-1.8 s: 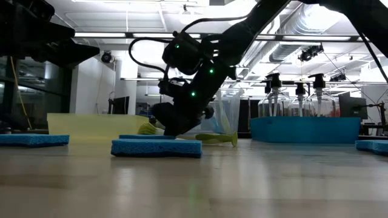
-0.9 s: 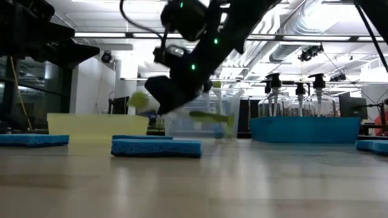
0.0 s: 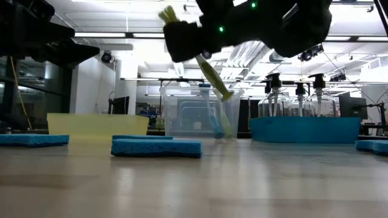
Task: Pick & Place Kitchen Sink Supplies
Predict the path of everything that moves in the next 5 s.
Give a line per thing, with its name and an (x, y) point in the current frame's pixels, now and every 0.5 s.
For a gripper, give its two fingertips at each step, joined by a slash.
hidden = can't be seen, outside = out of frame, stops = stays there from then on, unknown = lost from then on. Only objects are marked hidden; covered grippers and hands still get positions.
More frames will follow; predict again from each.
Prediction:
green and white dish brush: (196, 54) (195, 46) (204, 57) (206, 71) (197, 77) (194, 83) (191, 88) (188, 93) (182, 98) (178, 101) (175, 102)
robot's right gripper: (183, 45)/(185, 45) (188, 34)/(190, 34) (200, 42)/(202, 42) (201, 62)/(203, 62) (191, 68)/(192, 68) (190, 71)/(192, 72) (188, 74)/(191, 75) (185, 75)/(190, 77) (180, 77)/(185, 79) (177, 79)/(182, 81) (172, 78)/(178, 82)

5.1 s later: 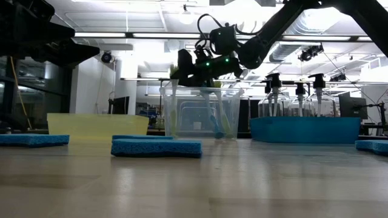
robot's right gripper: (171, 77)/(178, 83) (172, 77)/(181, 84) (168, 69)/(177, 73) (169, 79)/(178, 79) (169, 90)/(174, 89) (183, 111)/(185, 109) (172, 130)/(174, 126) (169, 142)/(172, 137) (168, 143)/(171, 139) stops

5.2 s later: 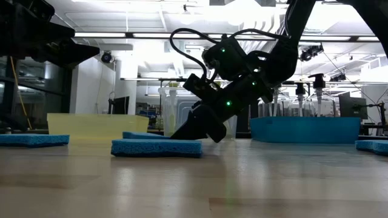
blue sponge: (147, 138) (144, 128) (142, 118) (139, 98) (139, 86) (138, 74) (138, 65) (138, 64) (131, 45) (122, 36) (118, 37)
robot's left gripper: (97, 52)/(74, 37) (97, 52)/(74, 37) (97, 52)/(74, 37) (98, 46)/(76, 34) (98, 45)/(76, 33) (100, 44)/(86, 31) (97, 40)/(71, 19) (100, 49)/(84, 27) (101, 50)/(98, 29) (103, 47)/(102, 23) (108, 45)/(110, 21)
robot's right gripper: (169, 141)/(169, 141) (166, 130)/(167, 130) (165, 122)/(165, 122) (161, 105)/(161, 105) (158, 81)/(158, 81) (158, 76)/(158, 76) (159, 76)/(159, 76) (158, 74)/(158, 74) (151, 57)/(151, 57) (143, 48)/(143, 48) (140, 49)/(140, 49)

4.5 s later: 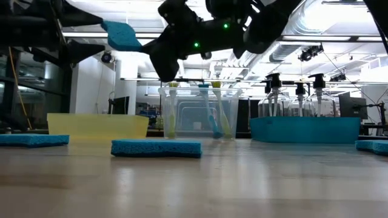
blue sponge: (122, 36) (118, 37) (117, 39) (119, 45) (116, 50) (114, 54) (113, 62) (117, 84) (122, 105) (126, 115) (128, 117)
robot's left gripper: (103, 47)/(102, 23) (108, 45)/(110, 21) (115, 40)/(118, 17) (116, 34)/(119, 24) (118, 32)/(118, 31) (117, 33)/(117, 32) (106, 44)/(106, 44) (109, 73)/(109, 73) (122, 92)/(123, 92) (131, 98)/(131, 98) (130, 102)/(130, 102)
robot's right gripper: (143, 48)/(143, 48) (140, 49)/(140, 49) (139, 51)/(139, 51) (142, 56)/(142, 56) (141, 56)/(141, 56) (138, 60)/(142, 57) (158, 85)/(167, 77) (159, 86)/(168, 78) stops

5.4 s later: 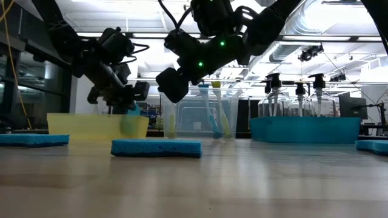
blue sponge: (377, 147) (377, 147) (377, 147) (377, 147) (377, 147) (377, 147) (377, 147) (378, 147) (378, 147) (378, 146) (370, 143)
robot's left gripper: (130, 106)/(133, 106) (133, 107)/(145, 105) (134, 100)/(146, 98) (131, 81)/(142, 80) (128, 71)/(137, 71) (146, 68)/(150, 60) (150, 56)/(151, 45) (147, 56)/(148, 46) (146, 57)/(148, 48) (145, 60)/(147, 51) (143, 63)/(146, 54)
robot's right gripper: (160, 89)/(169, 82) (164, 91)/(173, 84) (182, 80)/(190, 75) (216, 108)/(223, 101) (252, 98)/(261, 97) (281, 97)/(290, 105) (358, 120)/(373, 128) (369, 139)/(387, 143) (378, 159)/outside (385, 159)/outside (376, 154)/(377, 154)

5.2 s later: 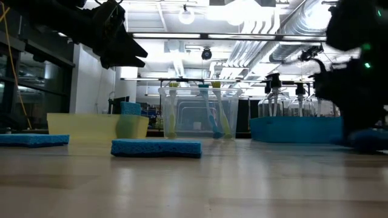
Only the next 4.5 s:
blue sponge: (365, 140) (309, 111) (271, 82) (254, 76) (231, 74) (221, 56) (231, 13) (224, 6) (220, 9) (218, 18)
robot's left gripper: (143, 63)/(146, 54) (143, 63)/(146, 54) (144, 63)/(146, 54) (144, 63)/(146, 55) (152, 59)/(153, 50) (168, 48)/(164, 36) (178, 24)/(169, 9) (183, 5)/outside (195, 12)/outside (201, 16)/outside
robot's right gripper: (349, 143)/(349, 143) (289, 108)/(289, 108) (258, 72)/(258, 72) (241, 65)/(241, 65) (221, 66)/(221, 66) (210, 45)/(210, 45) outside outside outside (209, 1)/(209, 1)

